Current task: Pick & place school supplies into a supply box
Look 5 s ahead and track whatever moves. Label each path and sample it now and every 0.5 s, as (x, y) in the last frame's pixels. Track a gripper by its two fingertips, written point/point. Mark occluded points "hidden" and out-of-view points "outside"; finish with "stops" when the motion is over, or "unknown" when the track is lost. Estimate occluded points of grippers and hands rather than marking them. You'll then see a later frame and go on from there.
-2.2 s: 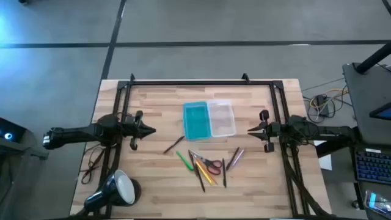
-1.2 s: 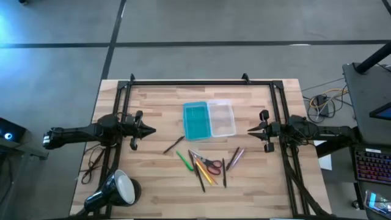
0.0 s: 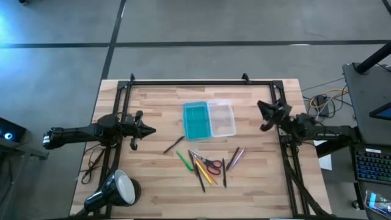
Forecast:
red-handled scissors: (208, 163) (208, 163) (208, 163) (208, 163) (208, 163) (208, 163) (210, 162) (212, 160) (213, 158) (219, 154) (234, 140)
black pen: (224, 173) (224, 173) (224, 173) (224, 173) (224, 173) (224, 173) (225, 173) (225, 173) (225, 173) (227, 174) (232, 175)
robot's right gripper: (258, 102)/(258, 101) (254, 104)/(254, 105) (231, 122)/(231, 122) (220, 147)/(221, 145) (216, 170)/(218, 162) (210, 172)/(212, 166) (215, 167)/(217, 161) (220, 165)/(223, 160) (219, 164)/(221, 160) (224, 166)/(225, 164) (233, 143)/(235, 142)

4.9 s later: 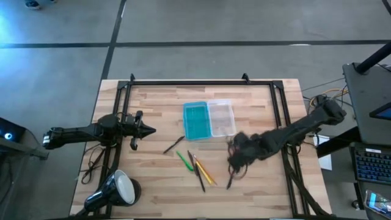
red-handled scissors: (236, 146) (222, 117) (219, 121) stops
robot's right gripper: (235, 151)/(236, 150) (226, 126)/(228, 125) (224, 132)/(225, 131) (221, 126)/(225, 122) (235, 146)/(240, 142) (240, 159)/(247, 158) (242, 161)/(246, 160) (244, 159)/(244, 159) (233, 142)/(233, 141) (213, 114)/(213, 114) (214, 119)/(217, 118)

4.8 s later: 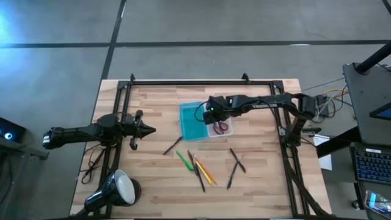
robot's left gripper: (156, 131)/(156, 131) (155, 129)/(155, 129) (153, 118)/(153, 118) (148, 107)/(148, 107) (157, 113)/(159, 114) (159, 127)/(162, 129) (169, 136)/(172, 139) (176, 144)/(179, 147) (176, 147)/(177, 148) (170, 148)/(170, 149) (193, 119)/(193, 119)
robot's right gripper: (215, 118)/(215, 118) (212, 119)/(218, 117) (216, 120)/(222, 116) (221, 118)/(227, 114) (231, 119)/(237, 114) (239, 119)/(244, 115) (240, 116)/(246, 112) (239, 116)/(244, 111) (237, 115)/(243, 111) (238, 111)/(244, 107) (240, 102)/(246, 98)

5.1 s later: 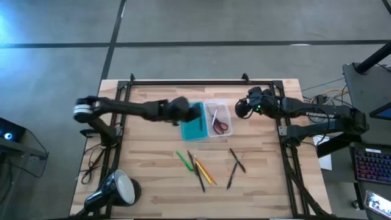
black pen: hidden (220, 113) (223, 118) (225, 120) stops
green marker: (185, 161) (185, 161) (185, 161) (185, 161) (185, 161) (185, 161) (187, 160) (192, 150) (211, 115) (222, 118) (224, 118)
dark gray pen: (193, 163) (193, 163) (193, 163) (193, 163) (193, 163) (194, 162) (198, 158) (200, 153) stops
black pen: (200, 178) (200, 178) (200, 178) (200, 178) (200, 178) (201, 177) (204, 174) (206, 171) stops
orange pencil: (205, 170) (205, 170) (205, 170) (205, 170) (205, 170) (206, 170) (208, 169) (213, 166) stops
robot's left gripper: (201, 115)/(202, 115) (220, 112)/(221, 111) (217, 114)/(220, 114) (194, 148)/(194, 151) (186, 157)/(185, 160) (186, 158)/(184, 161) (184, 159)/(184, 160) (191, 151)/(191, 151) (207, 116)/(207, 117) (218, 116)/(217, 117) (214, 109)/(212, 112)
robot's right gripper: (240, 100)/(246, 97) (242, 100)/(248, 96) (245, 99)/(251, 96) (244, 103)/(249, 99) (244, 105)/(249, 100) (244, 107)/(250, 102) (244, 107)/(250, 102) (243, 105)/(248, 101) (248, 105)/(254, 100) (250, 114)/(255, 109) (249, 122)/(253, 118)

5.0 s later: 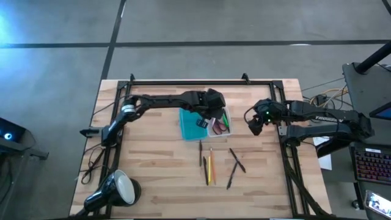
black pen: (238, 160) (238, 160) (238, 160) (238, 158) (238, 156) (238, 153) (230, 134) (225, 124) (221, 119) stops
robot's left gripper: (214, 109)/(212, 112) (200, 111)/(199, 115) (185, 114)/(184, 118) (182, 115)/(182, 118) (182, 115)/(182, 118) (183, 115)/(183, 118) (184, 115)/(184, 119) (184, 115)/(184, 119) (184, 115)/(185, 118) (184, 115)/(185, 118) (184, 119)/(185, 122)
robot's right gripper: (249, 122)/(253, 118) (243, 143)/(248, 139) (237, 156)/(243, 153) (234, 161)/(240, 157) (236, 160)/(238, 159) (236, 153)/(236, 153) (231, 134)/(232, 134) (222, 119)/(223, 119) (217, 114)/(218, 114) (216, 116)/(218, 115) (227, 135)/(229, 129)

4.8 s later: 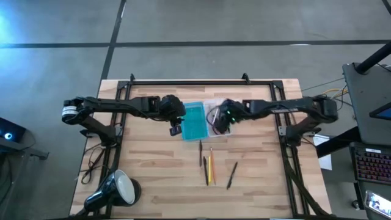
dark gray pen: (200, 153) (200, 153) (200, 153) (200, 153) (201, 154) (201, 154) (215, 141) (221, 122) stops
robot's left gripper: (184, 115)/(184, 119) (187, 138)/(185, 141) (201, 147)/(198, 149) (205, 148)/(203, 150) (203, 150)/(200, 152) (200, 151)/(199, 151) (213, 135)/(212, 136) (216, 119)/(216, 120) (218, 111)/(216, 114) (207, 116)/(205, 120) (202, 118)/(200, 122)
robot's right gripper: (218, 122)/(222, 118) (234, 149)/(234, 142) (243, 156)/(242, 149) (247, 157)/(245, 150) (248, 156)/(247, 149) (249, 156)/(248, 149) (248, 154)/(248, 147) (249, 152)/(249, 145) (247, 156)/(245, 149) (239, 169)/(235, 163) (236, 170)/(234, 167)

